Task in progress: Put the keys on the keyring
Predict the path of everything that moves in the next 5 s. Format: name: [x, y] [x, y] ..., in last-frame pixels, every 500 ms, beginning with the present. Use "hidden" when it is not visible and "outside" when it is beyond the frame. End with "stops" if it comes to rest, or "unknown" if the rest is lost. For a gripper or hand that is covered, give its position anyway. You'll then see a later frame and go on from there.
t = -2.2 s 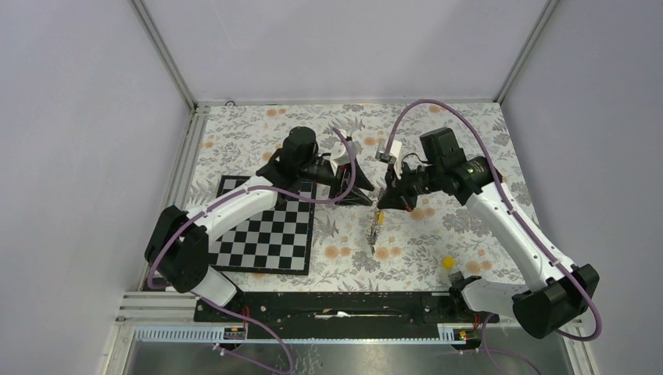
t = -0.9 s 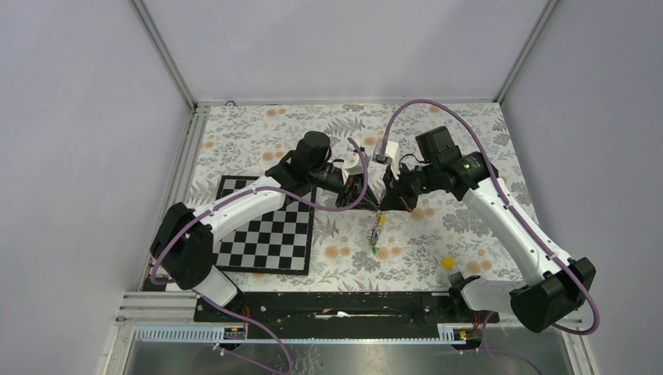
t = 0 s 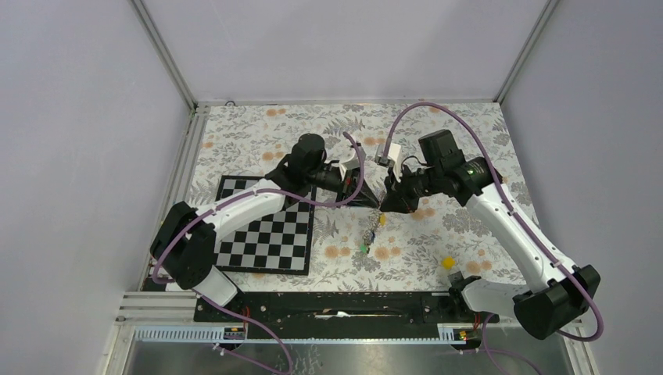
metal keyring with keys and green tag: [372, 227] [372, 224] [373, 222] [373, 218] [372, 215] [371, 212] [370, 211] [368, 212] [370, 217] stops

